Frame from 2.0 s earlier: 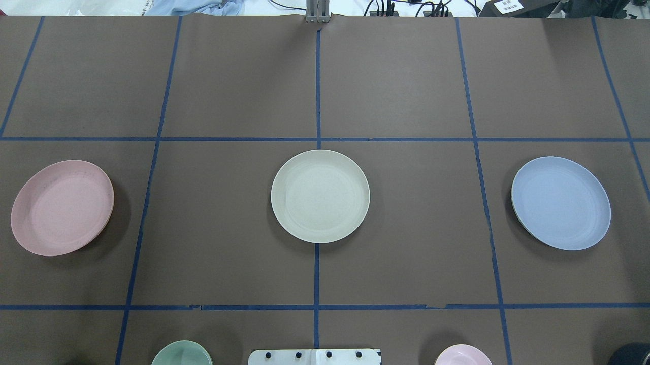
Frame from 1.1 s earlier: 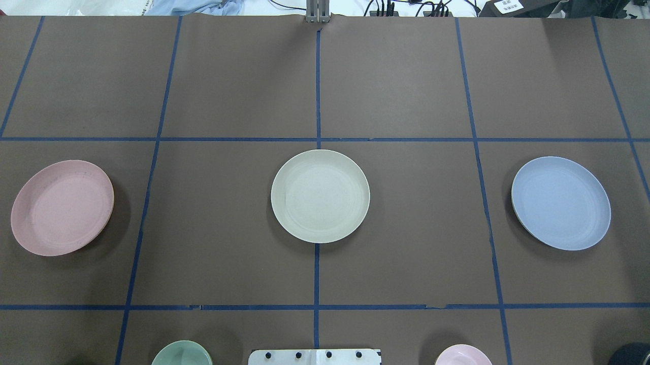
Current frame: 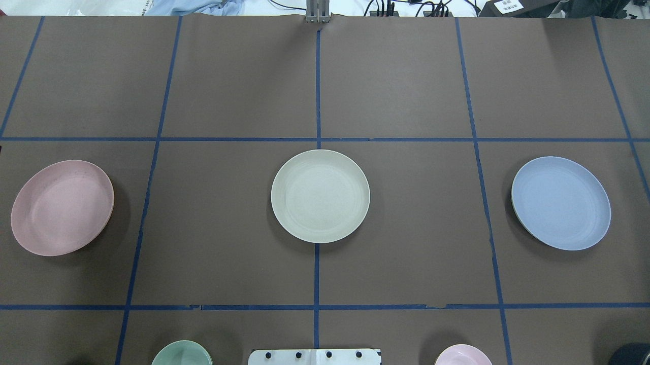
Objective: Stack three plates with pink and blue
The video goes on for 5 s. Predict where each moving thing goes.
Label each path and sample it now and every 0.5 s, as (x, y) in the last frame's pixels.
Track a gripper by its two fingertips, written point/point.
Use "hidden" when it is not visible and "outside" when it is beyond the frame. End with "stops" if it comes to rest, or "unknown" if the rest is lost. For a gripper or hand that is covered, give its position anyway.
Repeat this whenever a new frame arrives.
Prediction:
pink plate: (62, 208) (62, 208) (62, 208) (62, 208) (62, 208) (63, 207) (65, 207) (78, 186) (116, 148) (166, 139) (207, 147)
robot's left gripper: outside outside/(28, 188) (8, 204)/(39, 204) (16, 208)/(35, 208) (18, 208)/(32, 208) (19, 207)/(22, 207) (18, 203)/(20, 203) (23, 184)/(24, 184) (57, 159)/(59, 158) (110, 151)/(111, 150) (150, 162)/(152, 161)
robot's right gripper: outside outside outside outside outside outside outside outside outside (606, 175)/(640, 175) (591, 190)/(622, 189)

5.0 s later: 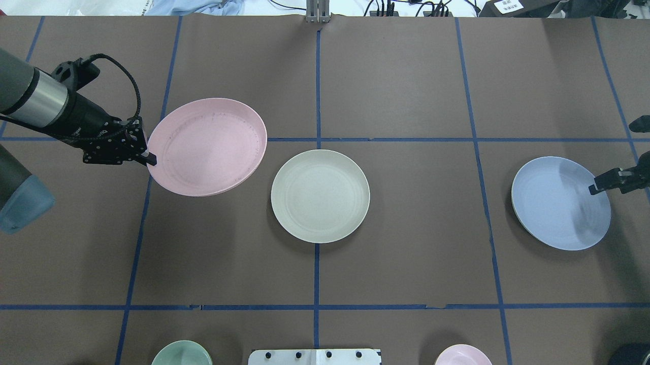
pink plate: (207, 147) (213, 151) (224, 155) (266, 170) (300, 180) (315, 187) (321, 191) stops
blue plate: (561, 203) (560, 203) (554, 203) (555, 187) (550, 173) (539, 158) (529, 147) (523, 139) (455, 141) (378, 145) (327, 163)
robot's left gripper: (150, 162)/(152, 161) (157, 165)/(158, 164) (169, 169)/(171, 168) (214, 187)/(215, 186) (255, 196)/(257, 195) (266, 204)/(268, 203) (272, 204)/(274, 203) (263, 207)/(280, 198) (230, 188)/(261, 170) (189, 163)/(221, 150) (140, 152)/(173, 143)
robot's right gripper: (591, 190)/(622, 189) (592, 197)/(606, 196) (595, 197)/(597, 197) (601, 182)/(603, 182) (593, 167)/(594, 167) (580, 153)/(582, 153) (578, 150)/(579, 150) (572, 144)/(573, 144) (505, 126)/(507, 127) (424, 141)/(425, 142) (370, 172)/(372, 173)

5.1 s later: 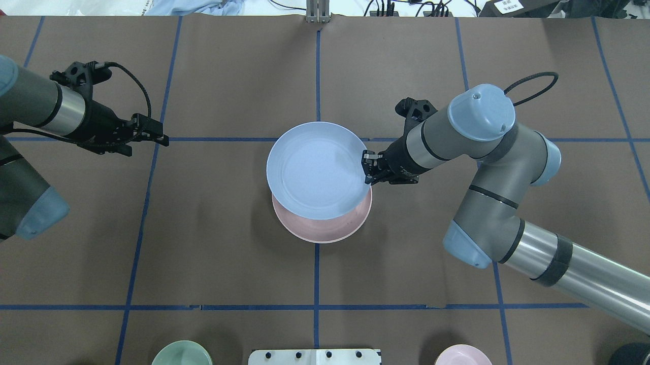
blue plate: (319, 170) (318, 180) (320, 184) (322, 193) stops
robot's left gripper: (133, 150)/(166, 142) (130, 150)/(163, 141) (130, 150)/(163, 142) (128, 148)/(161, 140) (77, 129)/(112, 126) outside/(6, 112) outside outside outside outside outside
robot's right gripper: (366, 178)/(367, 179) (364, 187)/(365, 187) (364, 190)/(367, 192) (358, 177)/(384, 186) (419, 135)/(454, 145) (526, 140)/(562, 141) (621, 163)/outside outside outside outside outside

